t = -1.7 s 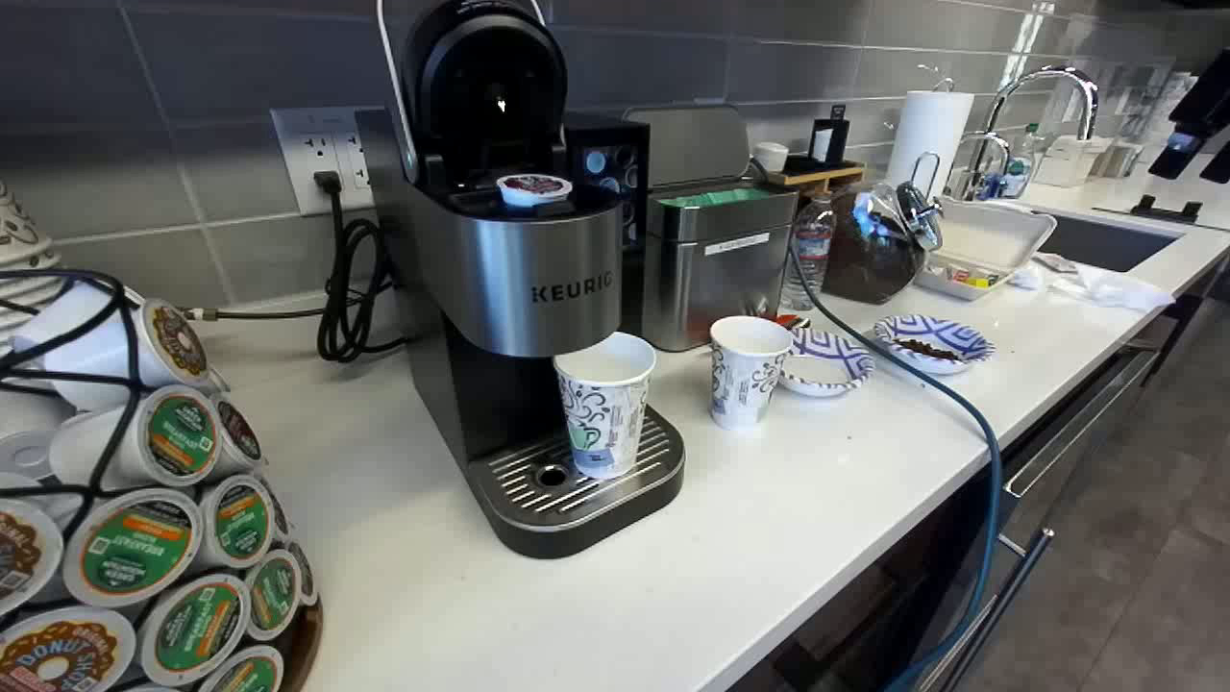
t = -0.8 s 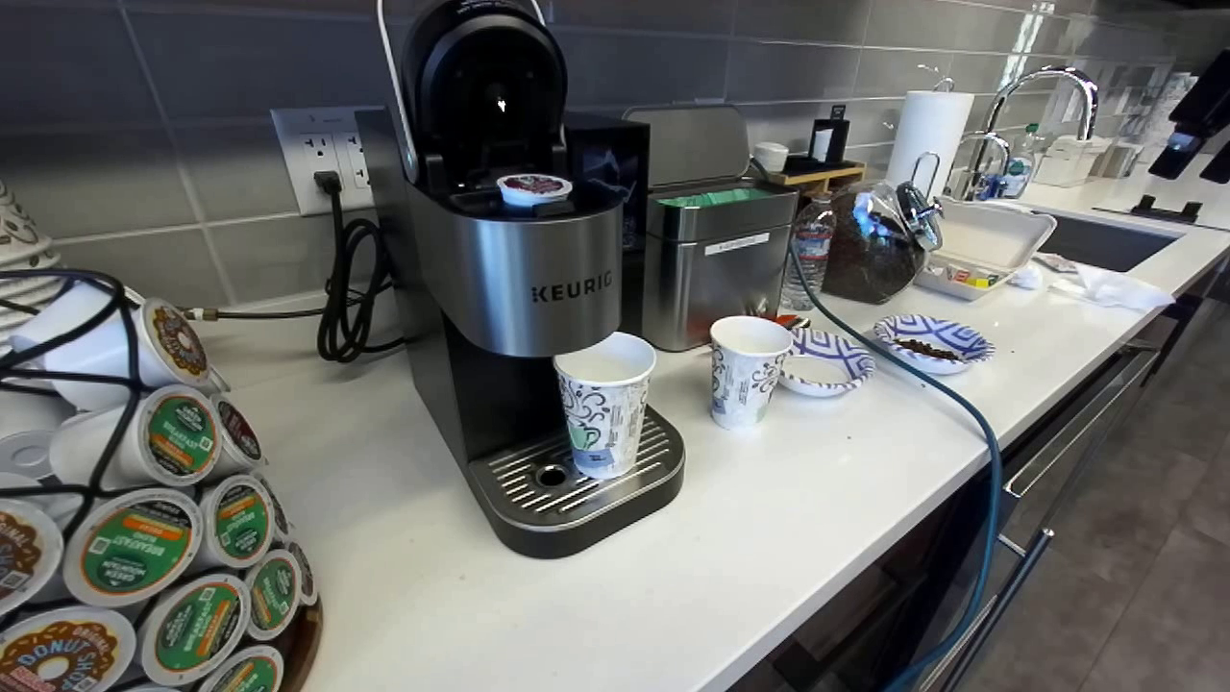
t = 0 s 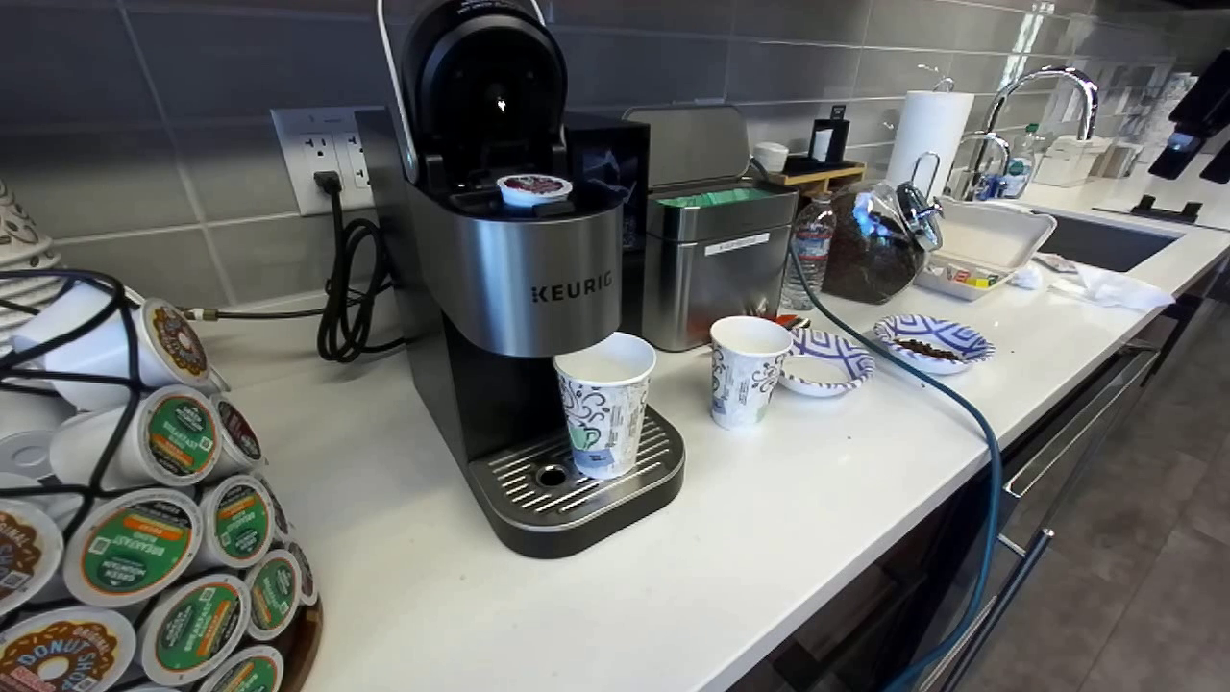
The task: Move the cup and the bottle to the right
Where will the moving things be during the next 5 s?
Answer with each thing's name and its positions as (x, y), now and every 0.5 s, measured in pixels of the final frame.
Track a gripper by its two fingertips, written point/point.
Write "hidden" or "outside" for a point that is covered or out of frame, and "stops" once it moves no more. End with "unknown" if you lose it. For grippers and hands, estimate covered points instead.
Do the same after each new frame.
gripper: (1205, 182)/(1162, 179) (1193, 189)/(1154, 188) (1063, 266)/(1039, 272) (984, 327)/(970, 336) (895, 331)/(848, 332) (875, 272)/(818, 269) (906, 308)/(829, 324) (871, 344)/(787, 350) (828, 331)/(750, 323) (802, 344)/(763, 338) (785, 346)/(782, 346)

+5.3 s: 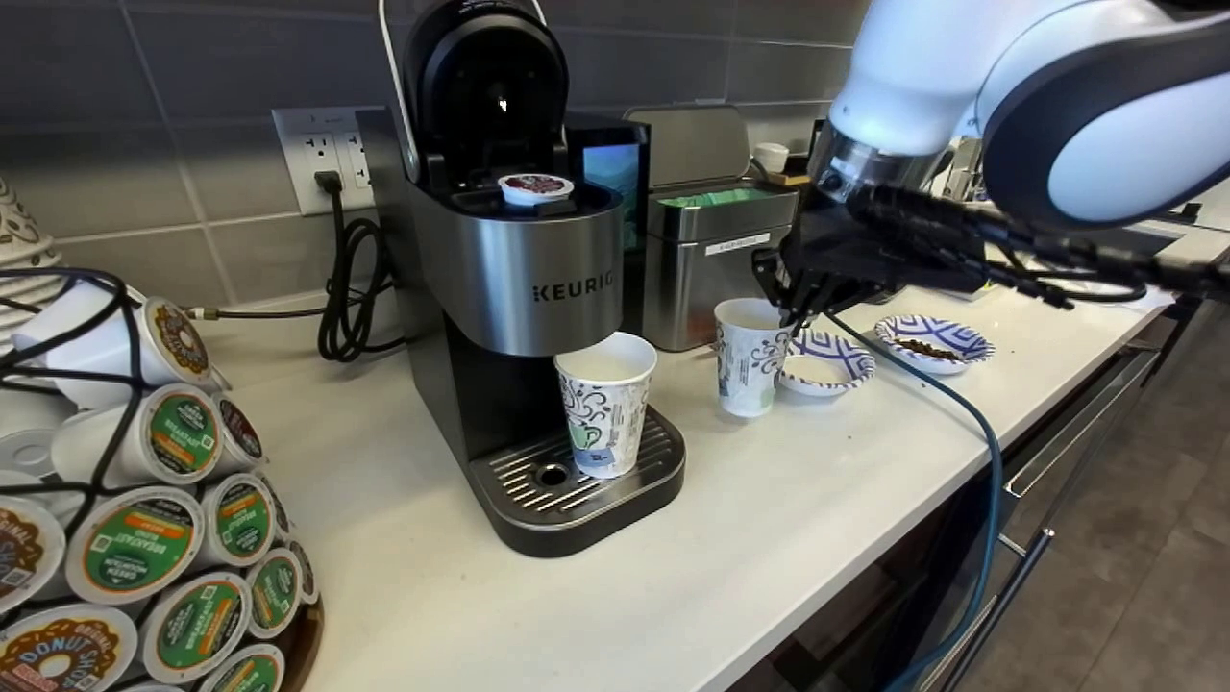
patterned paper cup: (751, 356) (846, 239) (975, 182) (1014, 175) (1049, 184) (1078, 205) (1101, 230) (1099, 249) (1086, 264) (1080, 275) (1078, 281)
gripper: (788, 329)/(785, 328) (898, 183)/(896, 182) (1061, 147)/(1058, 146) (1063, 155)/(1060, 154) (1088, 179)/(1086, 178) (1136, 191)/(1134, 190) (1142, 223)/(1141, 222) (1145, 240)/(1144, 239) (1118, 256)/(1117, 255) (1116, 264)/(1115, 263) (1119, 268)/(1106, 257)

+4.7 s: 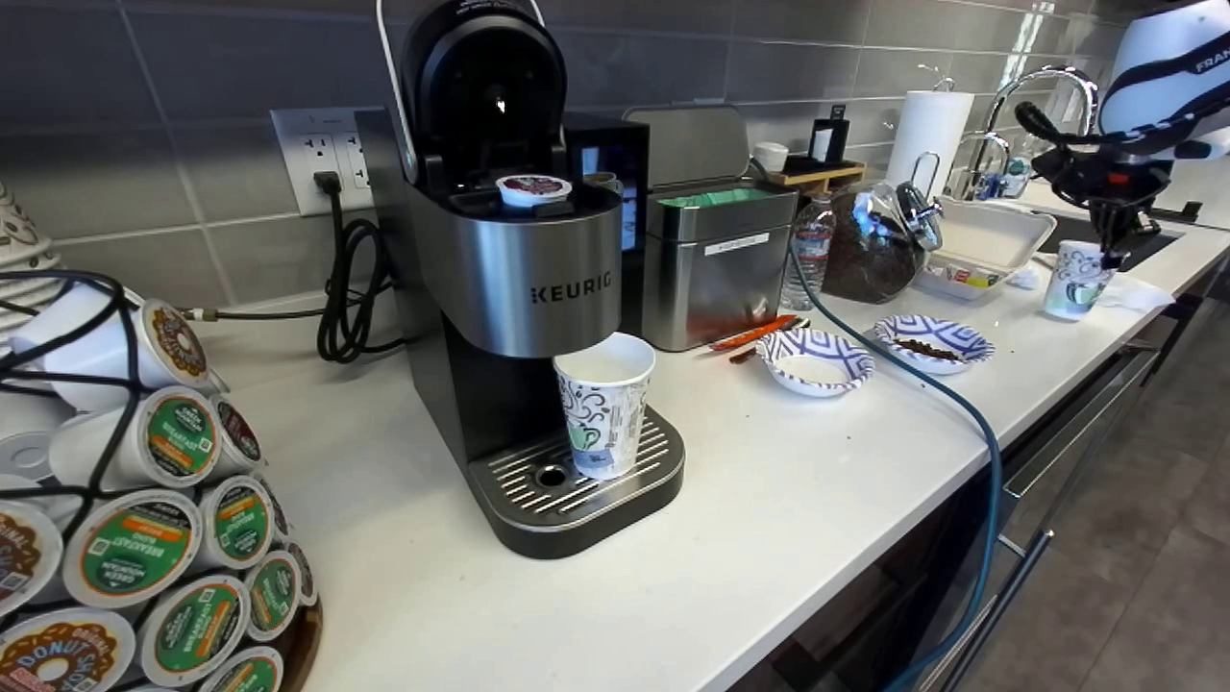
gripper: (1115, 265)/(1112, 262) (1114, 249)/(1091, 230) (1140, 143)/(1080, 118) (1196, 101)/(1111, 78) (1157, 149)/(1065, 130) (1113, 171)/(1027, 150) (1119, 197)/(1045, 179) (1104, 196)/(1040, 180) (1016, 192)/(977, 186) (934, 188)/(905, 198) (890, 160)/(852, 167)

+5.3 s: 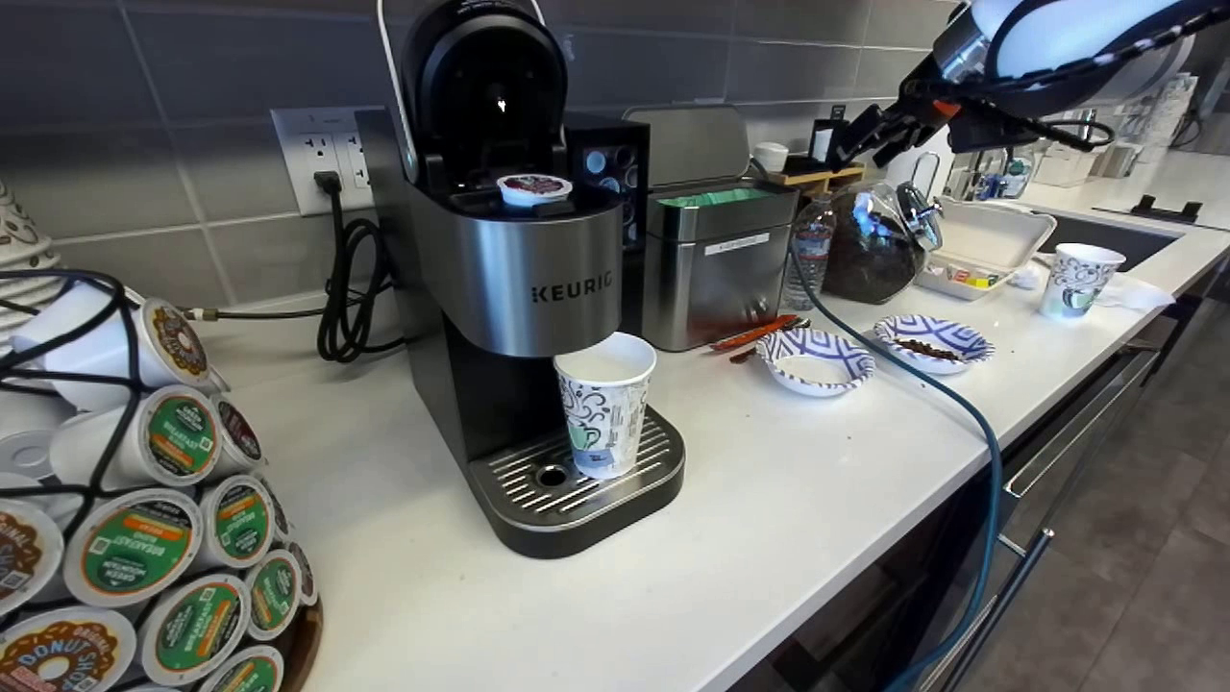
clear plastic water bottle: (809, 252) (809, 252) (809, 252) (809, 252) (809, 252) (809, 252) (809, 252) (812, 240) (849, 213) (911, 202) (970, 212)
gripper: (876, 162)/(834, 169) (868, 169)/(824, 177) (868, 184)/(826, 192) (840, 203)/(802, 205) (827, 196)/(794, 198) (834, 191)/(809, 195) (835, 199)/(817, 203) (831, 192)/(816, 195) (871, 146)/(856, 149) (955, 122)/(939, 124) (1028, 141)/(1008, 141)

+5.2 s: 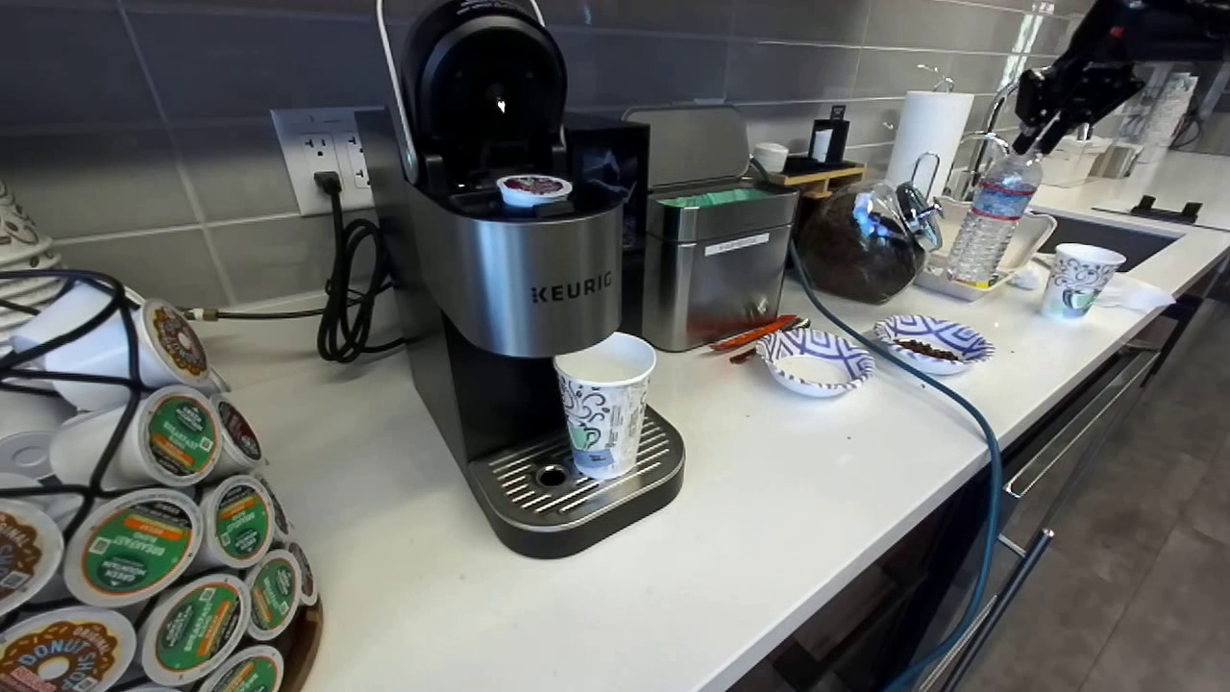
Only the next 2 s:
clear plastic water bottle: (994, 215) (1026, 244) (1024, 269) (1013, 280) (1013, 279)
gripper: (1043, 148)/(1022, 148) (1077, 181)/(1054, 183) (1067, 210)/(1044, 211) (1054, 221)/(1024, 221) (1105, 170)/(1034, 176)

